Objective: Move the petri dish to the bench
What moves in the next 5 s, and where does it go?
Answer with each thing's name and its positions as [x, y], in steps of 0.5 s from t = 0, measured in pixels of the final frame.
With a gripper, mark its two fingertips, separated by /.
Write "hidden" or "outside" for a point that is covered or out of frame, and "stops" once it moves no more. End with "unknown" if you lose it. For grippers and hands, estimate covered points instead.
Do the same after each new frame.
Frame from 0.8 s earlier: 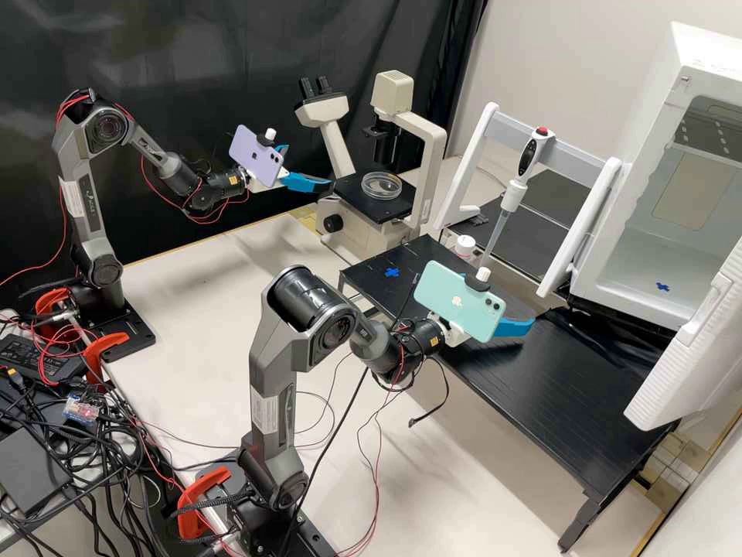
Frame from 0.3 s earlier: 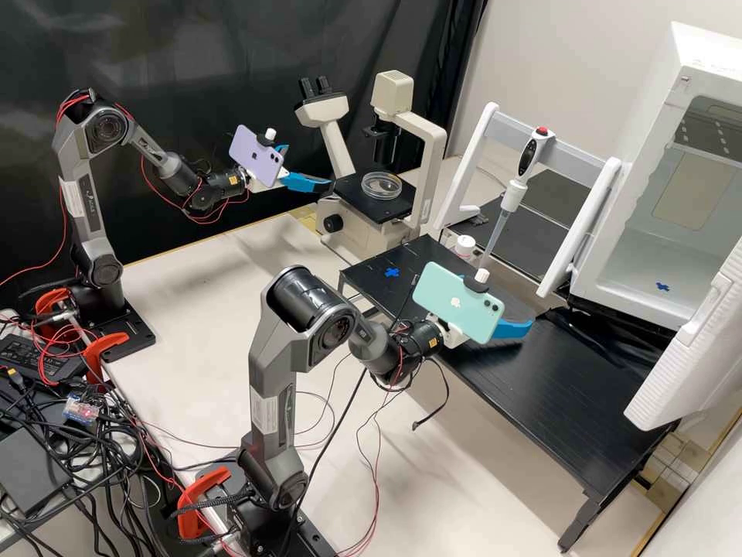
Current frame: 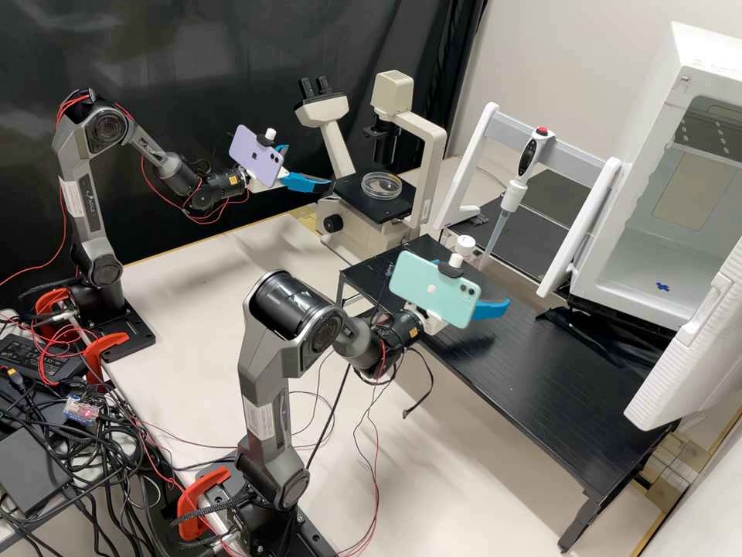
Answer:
clear petri dish: [381, 184] [381, 184] hidden hidden hidden hidden hidden hidden hidden [394, 256] [396, 269]
robot's right gripper: [502, 296]/[439, 261] [426, 213]/[360, 199] [415, 185]/[354, 175] [420, 196]/[365, 179] [402, 206]/[374, 196] [397, 204]/[368, 196] [394, 207]/[365, 199] [393, 212]/[364, 203] [396, 212]/[365, 202] [410, 253]/[375, 241] [415, 275]/[380, 263]

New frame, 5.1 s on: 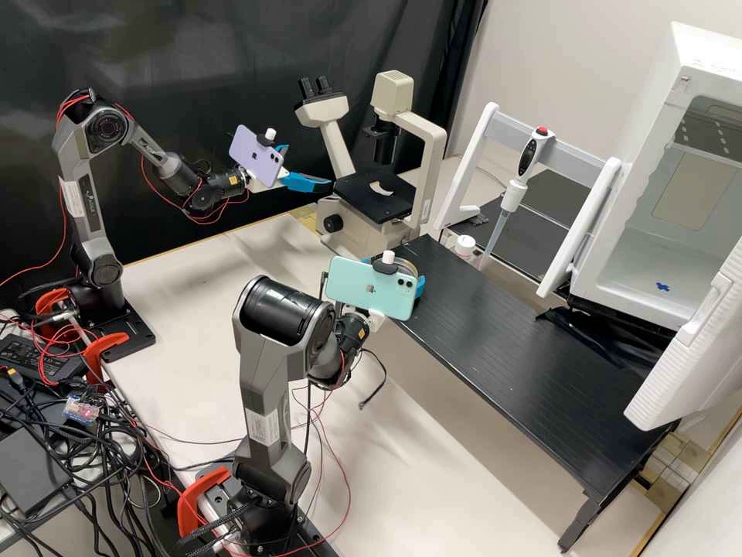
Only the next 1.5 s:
robot's right gripper: [416, 277]/[381, 265] [431, 281]/[366, 257] [433, 279]/[368, 256] [434, 251]/[359, 230]

